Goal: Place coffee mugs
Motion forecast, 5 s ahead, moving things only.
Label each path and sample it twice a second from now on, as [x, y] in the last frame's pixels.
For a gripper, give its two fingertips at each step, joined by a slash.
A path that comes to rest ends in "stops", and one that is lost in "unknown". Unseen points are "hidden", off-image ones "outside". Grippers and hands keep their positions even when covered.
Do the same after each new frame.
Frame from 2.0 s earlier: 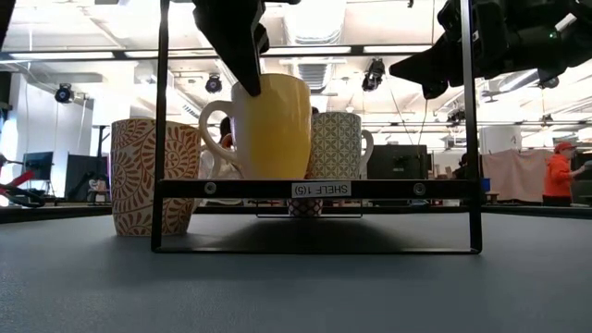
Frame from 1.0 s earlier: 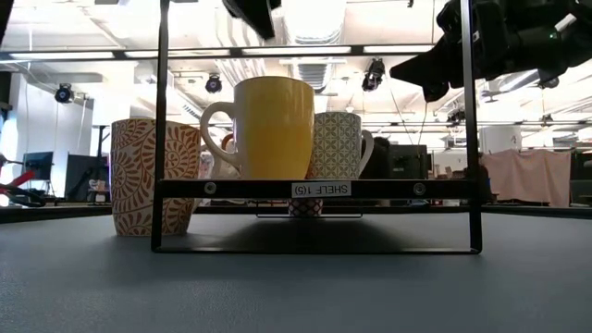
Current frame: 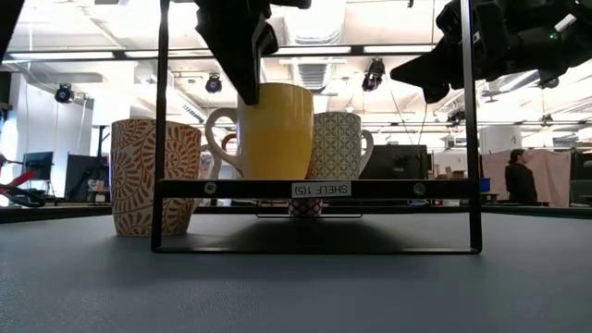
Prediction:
orange leaf-patterned mug: [159, 177] [159, 177] [159, 177] [159, 177] [159, 177] [159, 177] [157, 176] [152, 168] [144, 125] [145, 65] [168, 32]
robot's left gripper: [253, 104]/[253, 104] [230, 57]/[230, 57] [193, 48]/[193, 48] [161, 95]/[161, 95] [150, 98]/[141, 88] [147, 134]/[133, 126] [140, 160]/[131, 158] [134, 158]/[133, 158] [120, 103]/[119, 103] [120, 32]/[119, 31] outside
robot's right gripper: [392, 73]/[392, 73] [393, 77]/[393, 77] [398, 62]/[398, 62] [398, 44]/[398, 44] [397, 47]/[397, 47] stops

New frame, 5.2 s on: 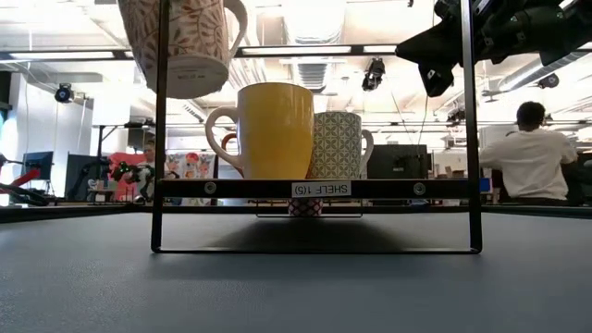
orange leaf-patterned mug: [179, 27] [175, 39] [252, 17] [318, 5] [338, 29] [356, 48] [356, 88] [351, 98] [352, 106] [352, 115] [353, 123]
robot's left gripper: outside outside outside outside [329, 10]/[329, 9] [347, 23]/[347, 23] [347, 68]/[346, 67] [342, 77]/[342, 77] [338, 97]/[338, 97] [343, 97]/[343, 96] [346, 100]/[344, 97]
robot's right gripper: [397, 49]/[397, 49] [397, 49]/[397, 49] [401, 45]/[400, 45] [417, 24]/[417, 24] [440, 10]/[440, 10] [443, 13]/[442, 13] [442, 13]/[442, 13] [442, 14]/[442, 14] [442, 16]/[442, 16] stops

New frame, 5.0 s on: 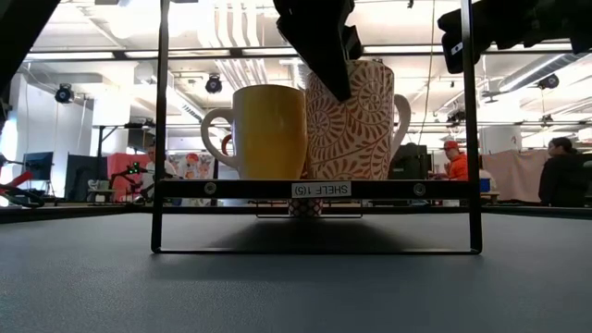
robot's left gripper: [346, 100]/[344, 97] [351, 99]/[347, 94] [356, 56]/[349, 47] outside outside outside outside outside outside outside outside
robot's right gripper: [441, 19]/[441, 19] [441, 22]/[441, 22] [441, 23]/[441, 23] [424, 48]/[424, 48] [373, 60]/[373, 60] [331, 70]/[331, 70] [330, 100]/[330, 100] [326, 101]/[326, 101] [320, 93]/[320, 93] [334, 77]/[334, 79] [338, 98]/[338, 105]

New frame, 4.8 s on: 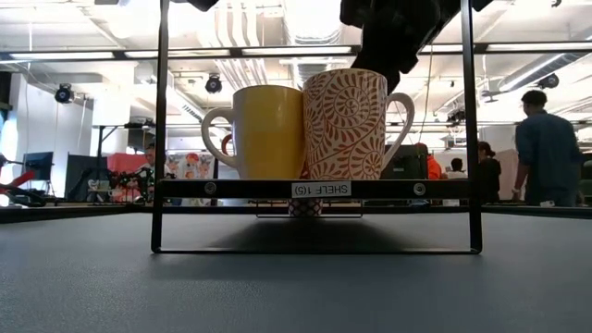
robot's left gripper: outside outside outside outside outside [106, 11]/outside outside outside outside outside outside
robot's right gripper: [339, 96]/[338, 103] [338, 102]/[338, 103] [339, 105]/[339, 105] [340, 108]/[340, 109] [343, 83]/[343, 88] [382, 2]/[377, 10] [404, 10]/[397, 18] [409, 20]/[403, 27] [407, 15]/[400, 23] stops

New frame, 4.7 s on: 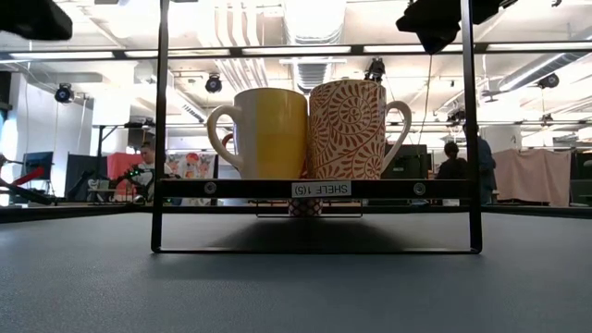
blue mug: hidden hidden [96, 0] [111, 17] [135, 45] [159, 74] [175, 89] [187, 95] [198, 102] [210, 105] [217, 106]
black metal shelf rack: [316, 139] [316, 139] [316, 139] [316, 139] [316, 139] [316, 139] [319, 139] [324, 139] stops
robot's left gripper: outside outside outside outside outside [167, 44]/[167, 44] [173, 71]/[173, 71] [178, 81]/[178, 80] [197, 79]/[197, 78] [207, 78]/[207, 76] [223, 77]/[223, 73]

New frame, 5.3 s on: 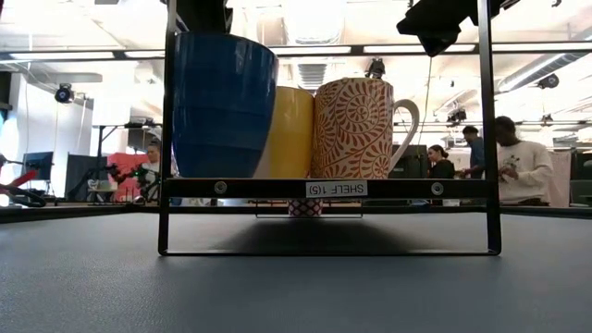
blue mug: [222, 106] [227, 104] [237, 95] [231, 101] [230, 102] [233, 102] [250, 102] [271, 103] stops
robot's left gripper: [225, 78]/[225, 73] [225, 77]/[226, 77] [240, 72]/[240, 71] [241, 76]/[242, 68] [193, 25]/[186, 19] [151, 94]/[151, 94] [187, 94]/[187, 94] [209, 93]/[209, 93] [201, 41]/[201, 41] [234, 8]/[234, 8] [281, 48]/[281, 48]
robot's right gripper: [407, 17]/[401, 25] [407, 17]/[401, 25] [407, 17]/[400, 25] [407, 17]/[401, 25] [407, 16]/[400, 24] [406, 15]/[399, 24] [404, 10]/[397, 19] [404, 10]/[397, 19] [401, 24]/[395, 31] [381, 51]/[379, 56] [374, 80]/[373, 82]

